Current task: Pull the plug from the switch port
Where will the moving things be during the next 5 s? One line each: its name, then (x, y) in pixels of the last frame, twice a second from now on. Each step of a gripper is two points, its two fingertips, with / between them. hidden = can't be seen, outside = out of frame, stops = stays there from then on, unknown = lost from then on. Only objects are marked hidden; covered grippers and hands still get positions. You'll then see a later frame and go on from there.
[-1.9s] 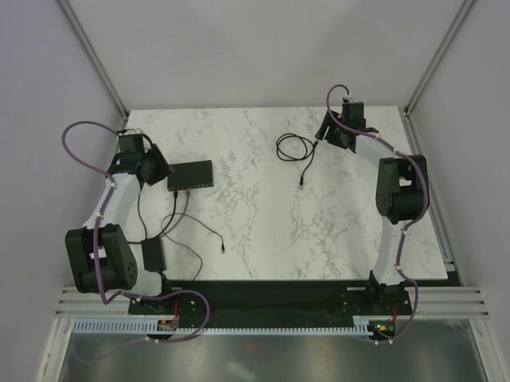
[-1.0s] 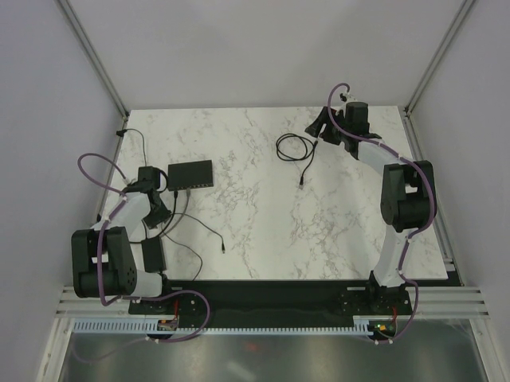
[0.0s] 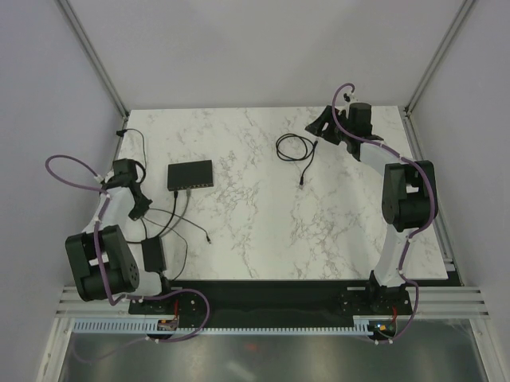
black power adapter with cords: (154, 253) (154, 253) (154, 253) (153, 251) (149, 241) (145, 212) (158, 165) (215, 141) (277, 137) (282, 130) (249, 132)
robot's left gripper: (141, 215)/(141, 215) (138, 213)/(138, 213) (138, 220)/(141, 218) (141, 219)/(141, 219) (131, 193)/(131, 193) (128, 178)/(128, 178) (128, 135)/(128, 135) (214, 82)/(214, 82) (289, 107)/(289, 107) (289, 86)/(289, 86) (244, 86)/(244, 86)
robot's right gripper: (307, 128)/(319, 134) (309, 128)/(319, 135) (309, 127)/(318, 134) (310, 128)/(318, 135) (311, 132)/(319, 139) (311, 132)/(319, 139) (311, 132)/(319, 139) (317, 132)/(325, 139) (344, 140)/(351, 150) (347, 138)/(352, 147) (347, 136)/(352, 146)

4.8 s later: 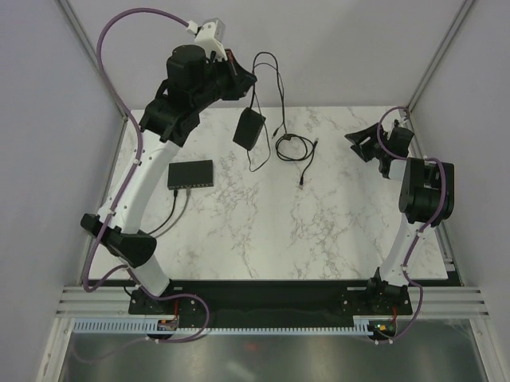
black power adapter with cords: (250, 128) (248, 139) (257, 155) (257, 157) (258, 175) (255, 179) (246, 166) (250, 169) (254, 172) stops
coiled black cable: (297, 152) (297, 152) (298, 152) (298, 152) (298, 152) (300, 152) (318, 150) (323, 151) (329, 151) stops
robot's left gripper: (255, 77)/(255, 77) (251, 107)/(251, 107) (257, 119)/(257, 119) (253, 119)/(253, 119) (245, 147)/(245, 147) (245, 136)/(245, 136) (237, 127)/(237, 127) (259, 134)/(259, 134) (252, 142)/(263, 134) (225, 124)/(244, 116) (187, 151)/(200, 144)
robot's right gripper: (347, 136)/(352, 146) (346, 136)/(351, 145) (346, 136)/(351, 146) (329, 136)/(332, 141) (293, 142)/(293, 142) (302, 149)/(302, 149) (332, 148)/(332, 148) (337, 152)/(337, 152) (336, 143)/(336, 143) (320, 139)/(322, 141) (249, 154)/(253, 154)

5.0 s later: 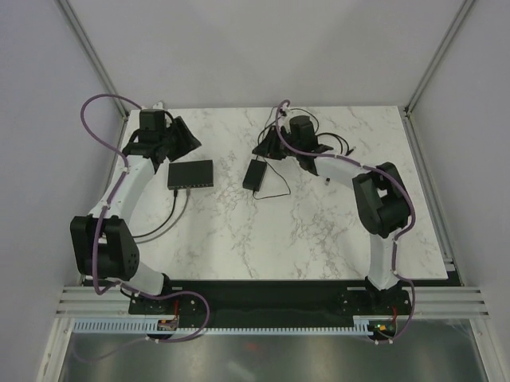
black network switch: (190, 174) (190, 174) (190, 174) (190, 174) (190, 174) (190, 174) (191, 173) (194, 163) (194, 163) (194, 169) (191, 185)
grey ethernet cable: (149, 236) (149, 236) (149, 236) (149, 236) (149, 236) (149, 236) (149, 236) (151, 228) (151, 228) (151, 233) (151, 249)
black ethernet cable: (143, 233) (143, 233) (143, 233) (143, 233) (143, 233) (143, 233) (143, 232) (148, 223) (148, 223) (147, 229) (144, 248)
robot's left gripper: (188, 151)/(200, 143) (190, 167)/(202, 159) (192, 169)/(203, 161) (188, 168)/(199, 161) (176, 169)/(186, 161) (172, 175)/(182, 166) (173, 177)/(183, 168) (173, 169)/(174, 168) (173, 139)/(173, 139) (188, 149)/(188, 149) (177, 171)/(177, 171)
robot's right gripper: (254, 152)/(257, 152) (204, 193)/(208, 193) (197, 197)/(200, 198) (188, 196)/(192, 199) (186, 191)/(191, 194) (185, 189)/(190, 192) (193, 185)/(197, 188) (200, 175)/(204, 177) (209, 181)/(213, 182) (219, 171)/(222, 173) (213, 177)/(216, 179)

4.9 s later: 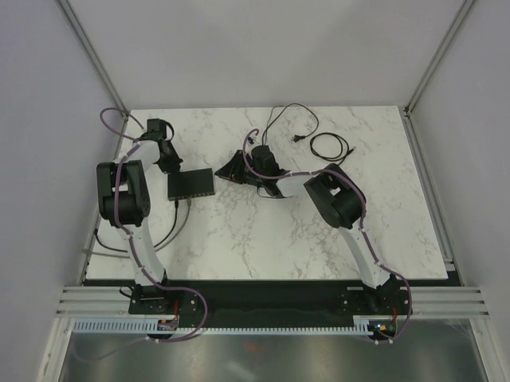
robot's left gripper: (178, 170)/(178, 170) (171, 161)/(171, 161) (185, 171)/(185, 171) (187, 175)/(187, 175) (185, 175)/(185, 175) (184, 178)/(184, 178) (171, 183)/(171, 183) (173, 183)/(173, 183) (177, 183)/(177, 183) (178, 183)/(178, 183) (183, 183)/(183, 183)
robot's right gripper: (216, 174)/(219, 176) (198, 198)/(202, 198) (204, 202)/(208, 202) (206, 189)/(210, 189) (190, 196)/(197, 198) (185, 196)/(190, 199) (184, 195)/(189, 198) (185, 192)/(189, 195) (186, 193)/(188, 194) (187, 193)/(188, 194) (192, 192)/(193, 192)

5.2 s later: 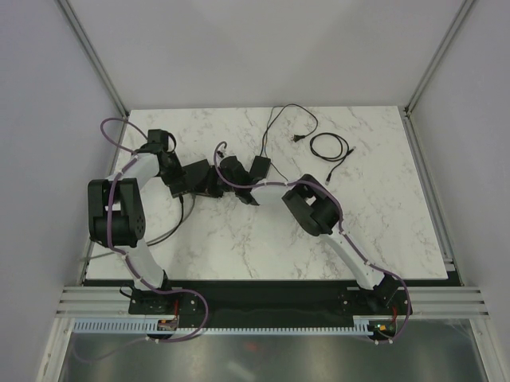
grey ethernet cable: (151, 242) (153, 240) (154, 240) (184, 238) (234, 216) (300, 175) (348, 131) (348, 154) (331, 189) (319, 200) (312, 199)
black ethernet cable: (150, 244) (151, 244) (151, 244) (160, 245) (163, 246) stops
robot's left gripper: (185, 183)/(185, 183) (186, 183)/(186, 183) (184, 183)/(184, 183) (175, 160)/(175, 160) (175, 159)/(175, 159) (176, 159)/(176, 159) (180, 160)/(180, 160) (183, 161)/(183, 161) (187, 163)/(187, 163) (183, 170)/(190, 167) (176, 173)/(186, 169)
robot's right gripper: (194, 192)/(195, 192) (197, 196)/(198, 196) (204, 197)/(205, 197) (219, 183)/(220, 183) (273, 162)/(274, 162) (342, 125)/(343, 125) (405, 78)/(406, 79) (391, 128)/(392, 129) (375, 190)/(376, 191) (365, 186)/(376, 193) (322, 137)/(346, 140)

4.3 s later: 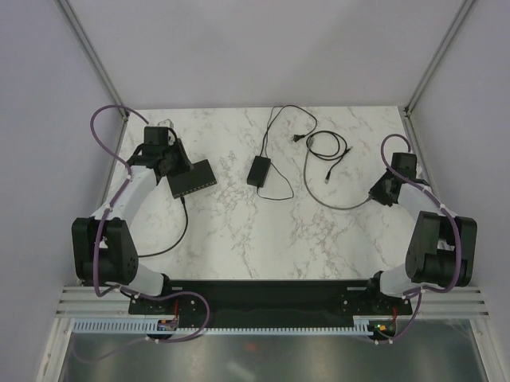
grey ethernet cable: (322, 200) (315, 199) (308, 199) stops
robot's left gripper: (186, 168)/(192, 166) (177, 172)/(188, 168) (176, 174)/(186, 170) (172, 170)/(180, 166) (166, 180)/(172, 176) (167, 182)/(172, 178) (169, 182)/(174, 178) (173, 186)/(177, 183) stops
robot's right gripper: (370, 194)/(373, 196) (344, 150)/(365, 156) (354, 156)/(380, 163) (290, 153)/(310, 157) (196, 187)/(207, 187) (179, 195)/(186, 196) (182, 195)/(187, 195) (181, 196)/(186, 197) stops

